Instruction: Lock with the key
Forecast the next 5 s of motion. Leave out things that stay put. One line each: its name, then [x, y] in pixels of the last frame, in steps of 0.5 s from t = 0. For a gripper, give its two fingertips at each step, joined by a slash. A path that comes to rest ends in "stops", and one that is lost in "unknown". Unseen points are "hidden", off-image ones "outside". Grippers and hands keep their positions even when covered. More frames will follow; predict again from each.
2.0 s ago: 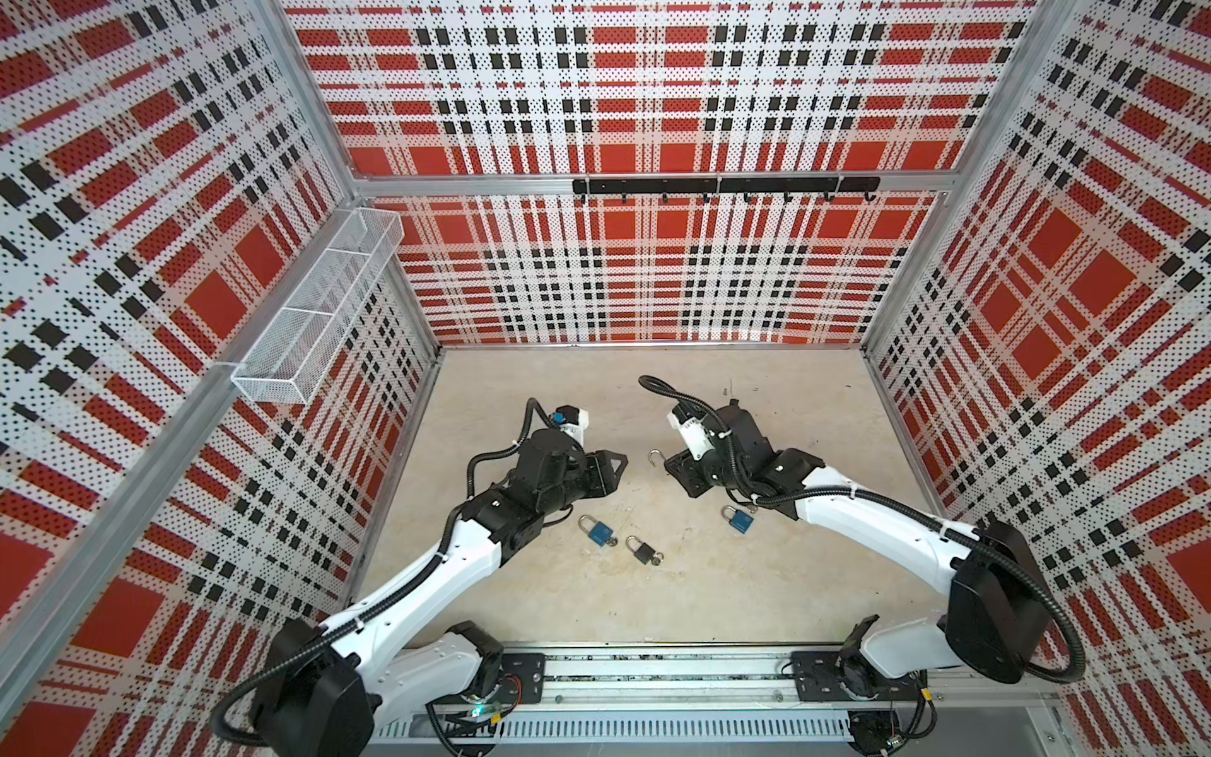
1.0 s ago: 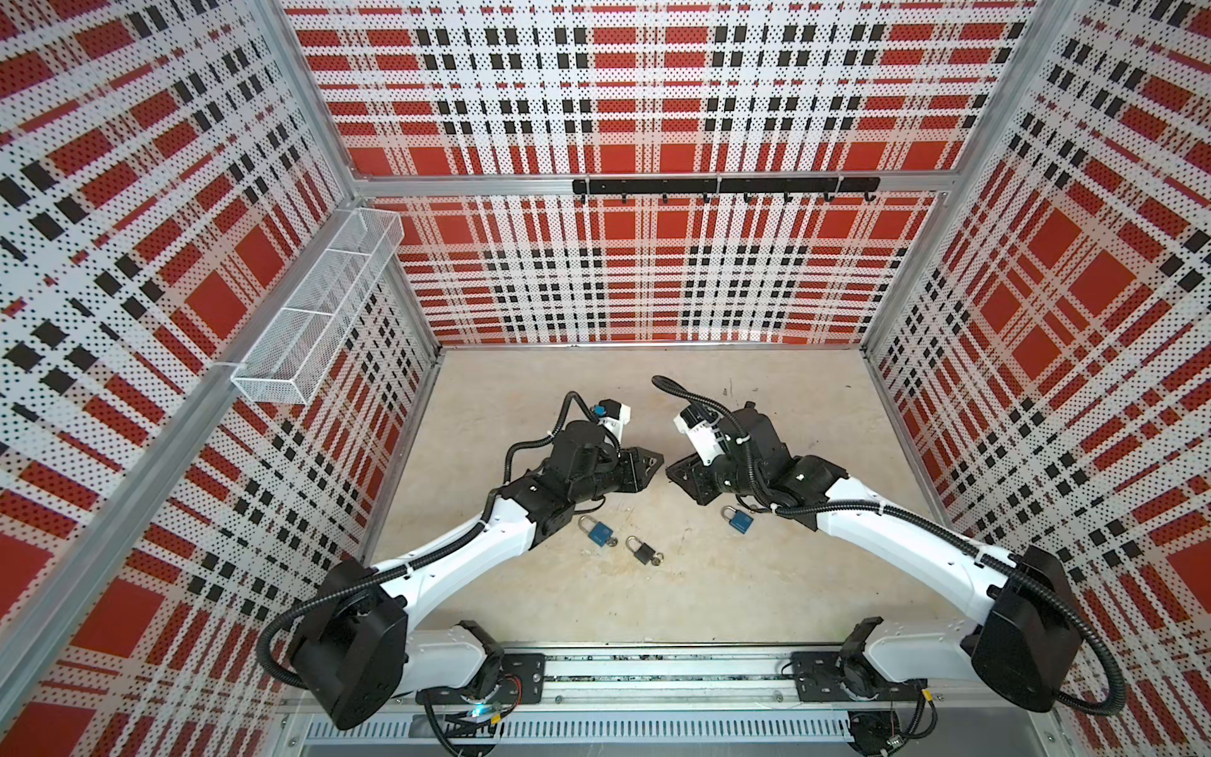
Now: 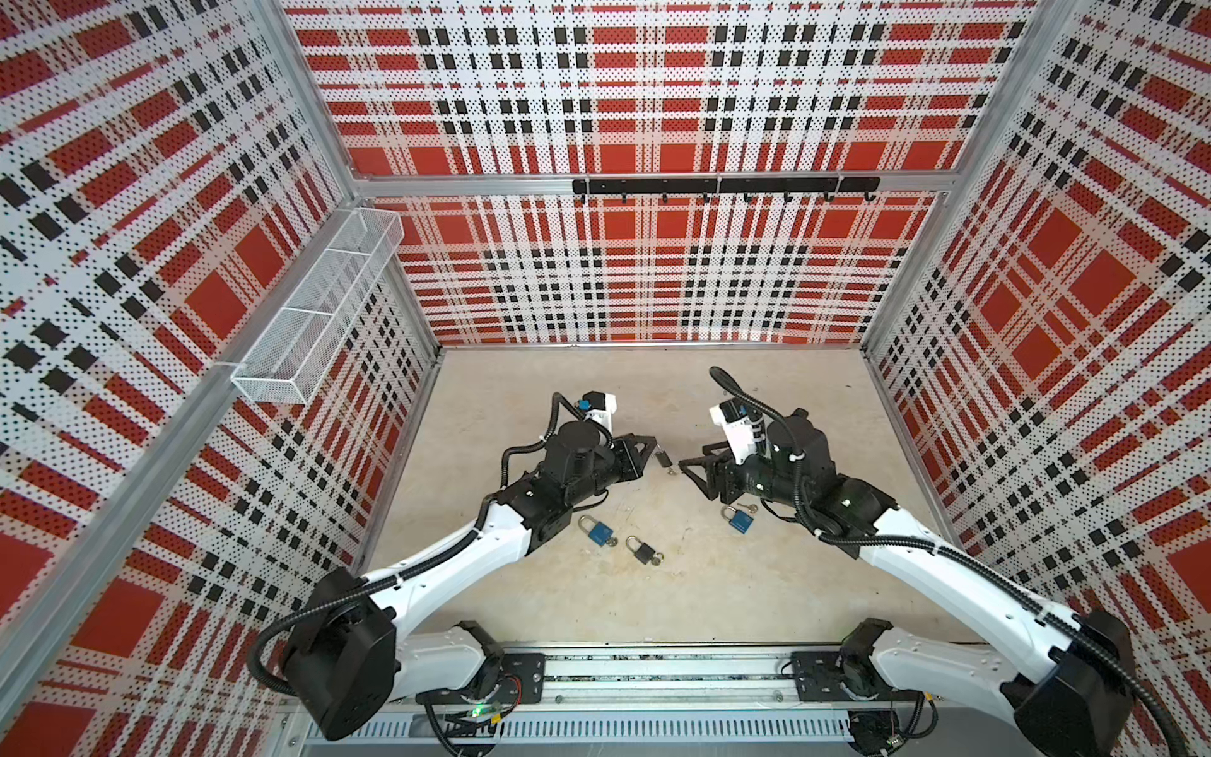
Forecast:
black padlock: [662, 458] [677, 433] [679, 431] [679, 430] [681, 430] [687, 440] [684, 457] [680, 465] stops
small silver key: [672, 469] [687, 447] hidden hidden hidden hidden [696, 483] stops
robot's left gripper: [654, 442]/[655, 442] [666, 418]/[666, 418] [668, 419]/[669, 418] [669, 418]/[669, 417] [666, 415]/[669, 414] [636, 414]/[647, 412] [666, 443]/[673, 443] [660, 439]/[671, 440] [670, 443]/[674, 444] stops
robot's right gripper: [680, 466]/[700, 452] [676, 460]/[692, 446] [679, 448]/[690, 438] [678, 441]/[686, 434] [680, 441]/[684, 438] [689, 459]/[691, 456] [684, 473]/[685, 471] stops

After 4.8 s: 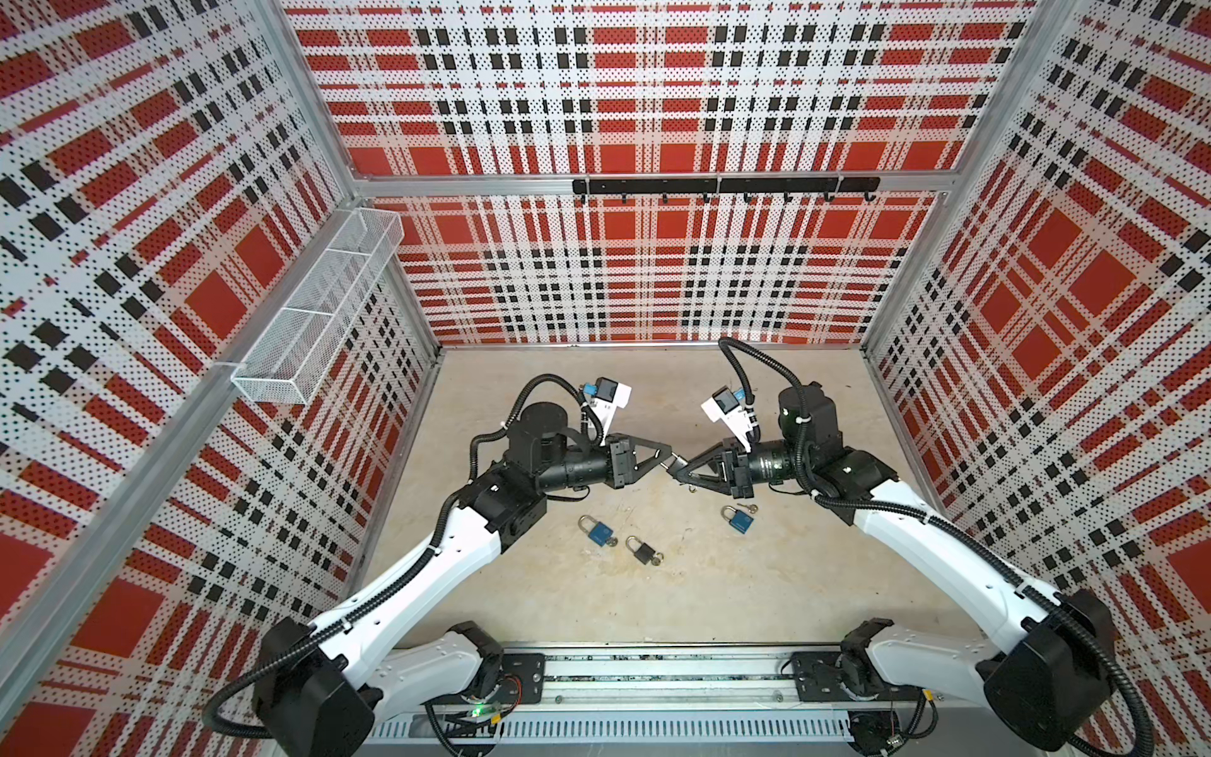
small silver key: [691, 484] [691, 483] [691, 479] [691, 477] [692, 478] [694, 479] [693, 480] [687, 480] [680, 476] [676, 469] [674, 466]

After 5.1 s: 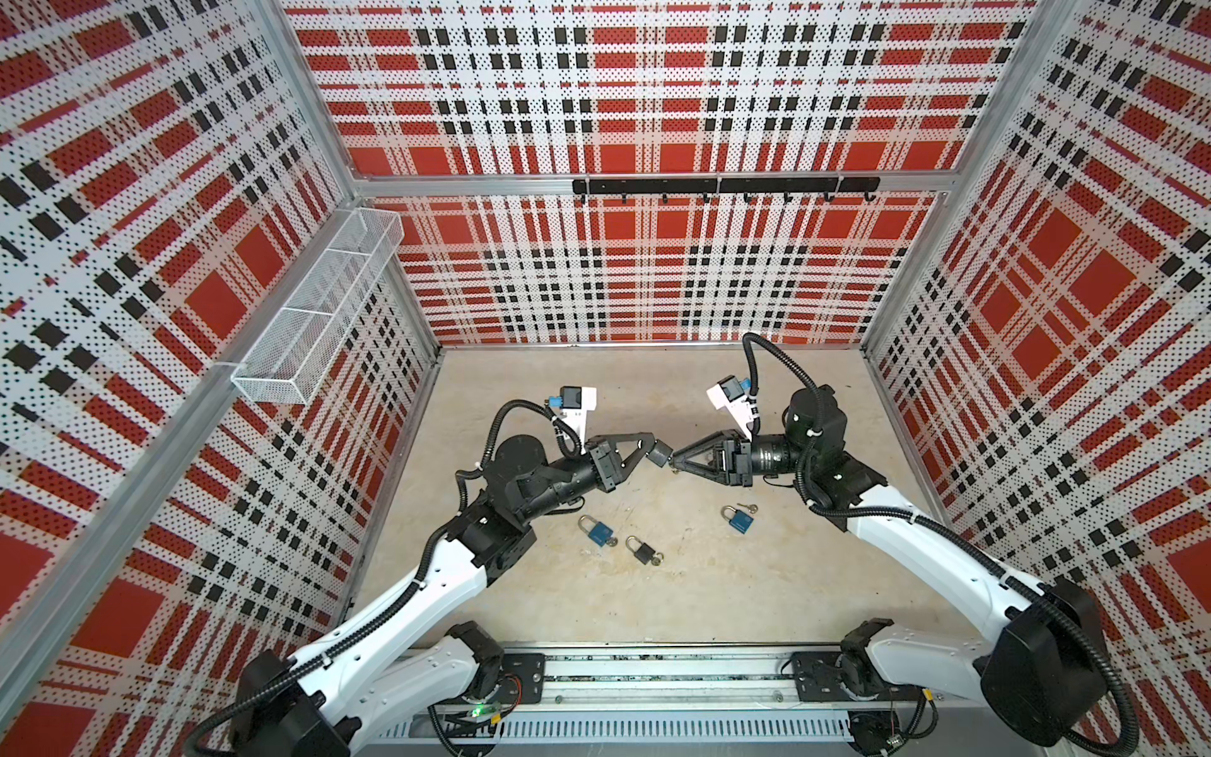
black padlock: [658, 450] [657, 447] [646, 440] [625, 431] [666, 479] [685, 477] stops
small silver key: [674, 466] [674, 464] [673, 461] [684, 455] [719, 439] [717, 439] [715, 441] [715, 441] [714, 443] [704, 454] [704, 481]
robot's left gripper: [650, 436]/[651, 436] [650, 434]/[650, 434] [633, 422]/[633, 422] [614, 423]/[615, 423] [668, 469]/[669, 469] [689, 470]/[690, 470] [690, 471]/[691, 471] [687, 467]/[688, 467] [674, 461]/[684, 459] [644, 435]/[654, 432] [619, 425]/[631, 423]
robot's right gripper: [675, 464]/[674, 461] [672, 463]/[671, 463] [671, 463]/[671, 463] [697, 455]/[697, 455] [726, 445]/[726, 445] [726, 447]/[727, 447] [724, 448]/[724, 448] [724, 447]/[724, 447] [724, 446]/[725, 446] [712, 460]/[712, 460] [705, 483]/[705, 483]

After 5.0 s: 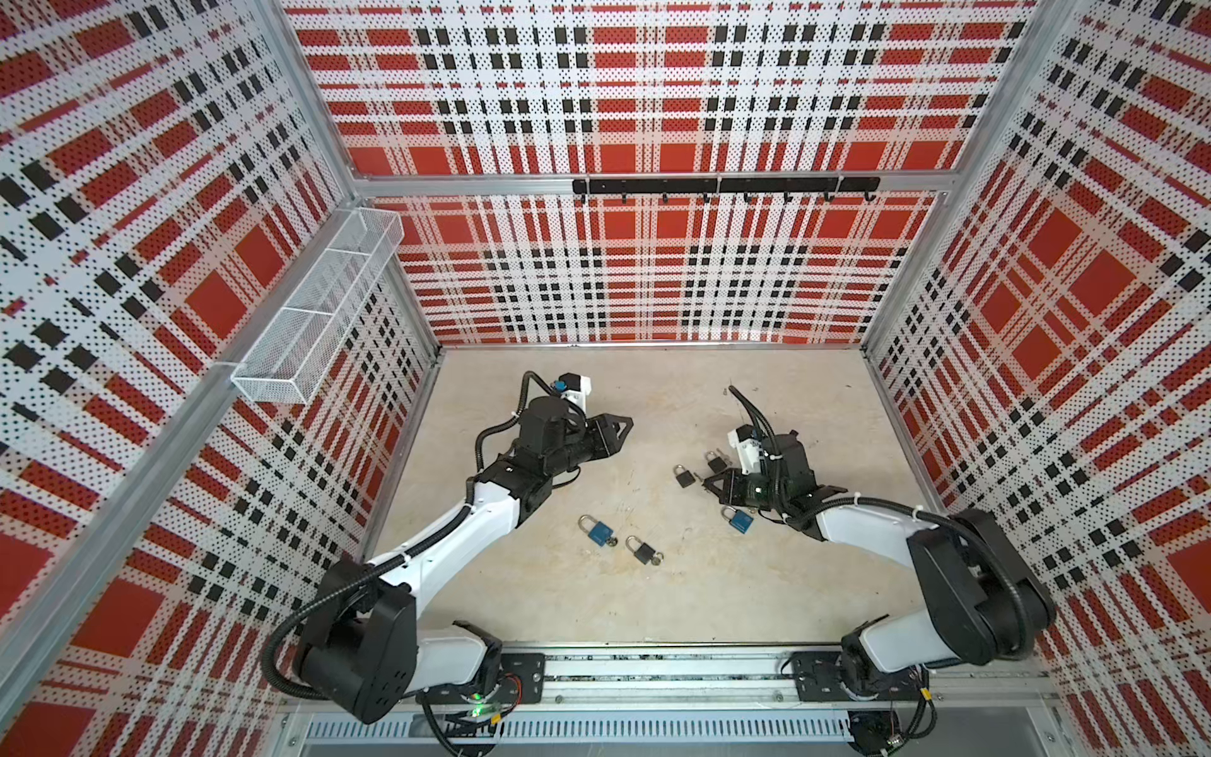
robot's left gripper: [619, 425]/[631, 423] [599, 437]/[612, 434] [593, 440]/[607, 436] [591, 441]/[604, 437] [584, 444]/[598, 440] [566, 472]/[582, 467] [559, 480]/[575, 475] stops
robot's right gripper: [705, 483]/[705, 483] [698, 472]/[698, 472] [697, 471]/[697, 471] [694, 470]/[699, 471] [685, 462]/[695, 461] [656, 521]/[669, 511] [641, 561]/[658, 543] [634, 558]/[649, 542] stops

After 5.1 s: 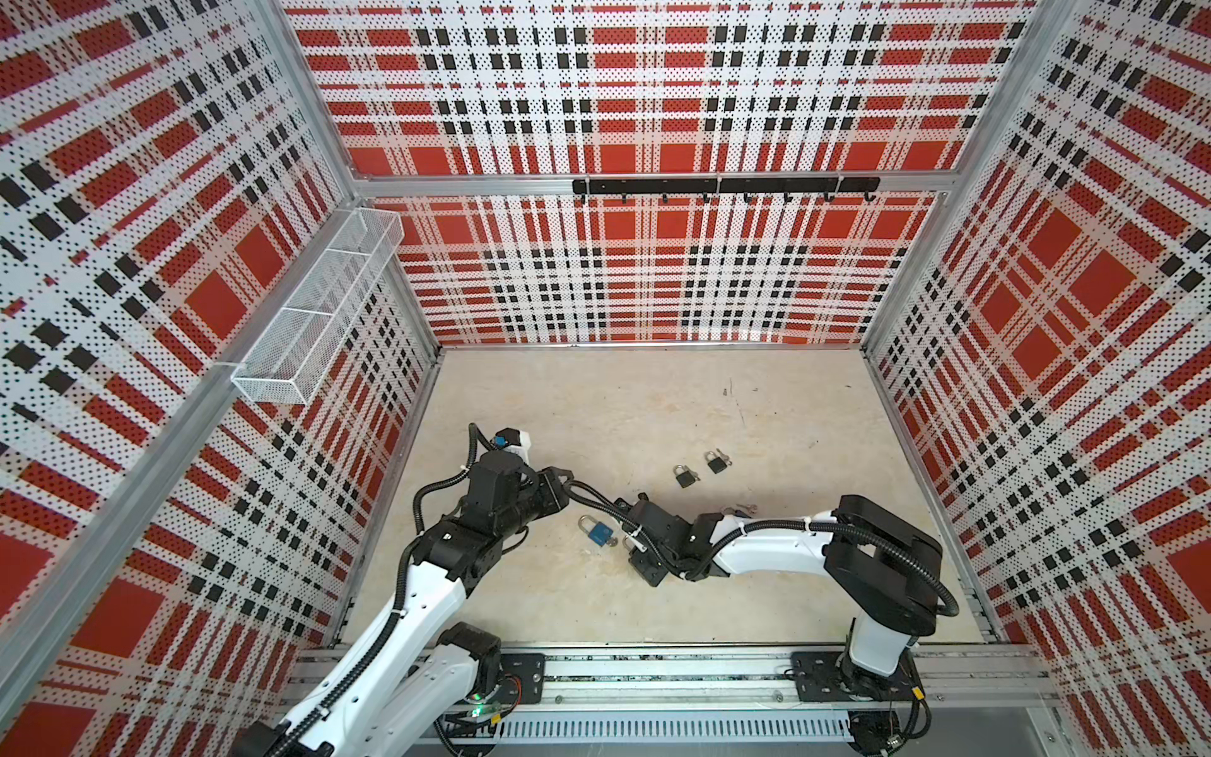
black padlock: [638, 549] [641, 522] [677, 479] [676, 479] [675, 479] [675, 479] [676, 478] [677, 477] [675, 462] [676, 431] [680, 416]
robot's left gripper: [554, 482]/[571, 476] [565, 481]/[581, 476] [616, 459]/[632, 458] [654, 462]/[668, 462] [665, 464]/[675, 464] [668, 463]/[677, 464] [670, 464]/[676, 464] [674, 462]/[675, 462] [665, 456]/[666, 456] [662, 416]/[663, 416] [667, 400]/[668, 400]
robot's right gripper: [637, 558]/[645, 547] [643, 528]/[653, 518] [676, 489]/[687, 480] [676, 490]/[687, 480] [676, 491]/[687, 481] [675, 491]/[686, 481] [675, 491]/[686, 481] [675, 490]/[686, 480] [687, 466]/[713, 448] [707, 451]/[721, 437] [694, 440]/[707, 422]

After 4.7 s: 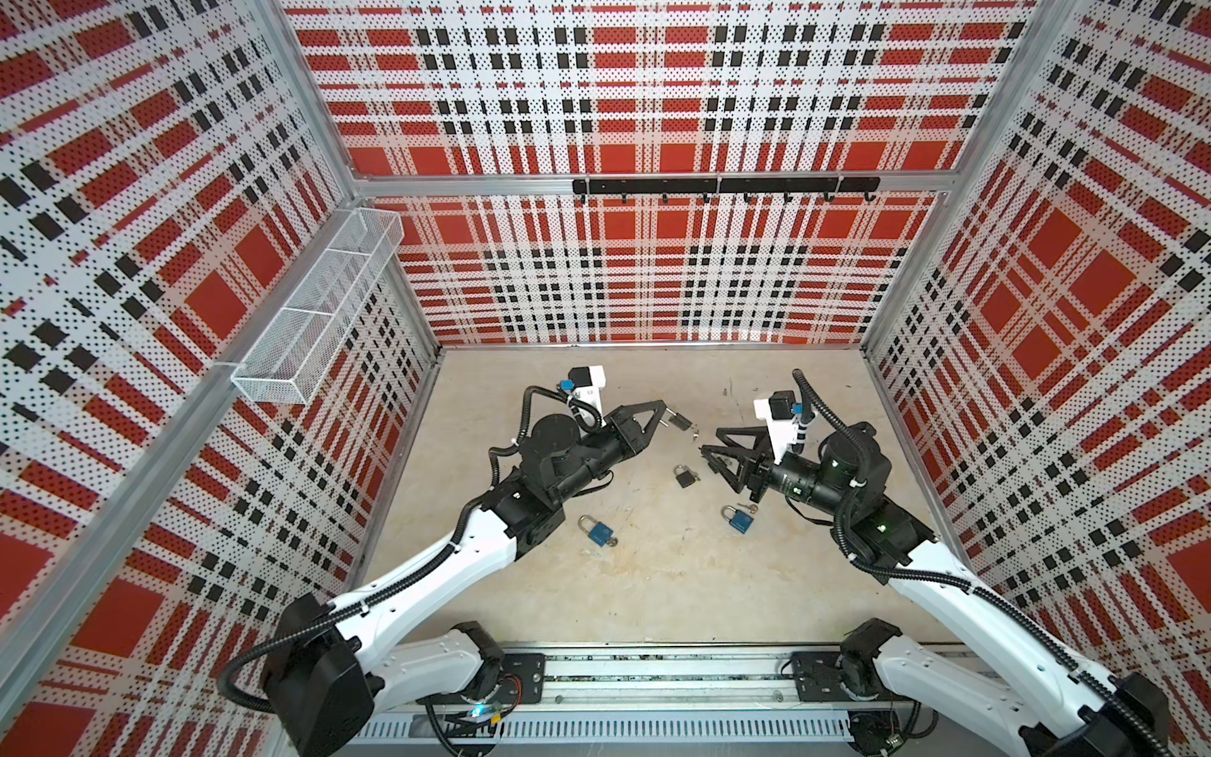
robot's left gripper: [662, 405]/[663, 405] [669, 400]/[670, 399] [671, 398]/[671, 397] [671, 398]/[672, 398] [672, 398]/[672, 398] [619, 395]/[629, 388] [632, 429]/[643, 427] [644, 428]/[654, 427] [653, 424]/[662, 423] stops
robot's right gripper: [703, 449]/[716, 434] [691, 433]/[703, 415] [687, 421]/[693, 411] [688, 418]/[690, 414] [688, 419]/[690, 415] [692, 418]/[694, 415] [684, 428]/[685, 426] stops

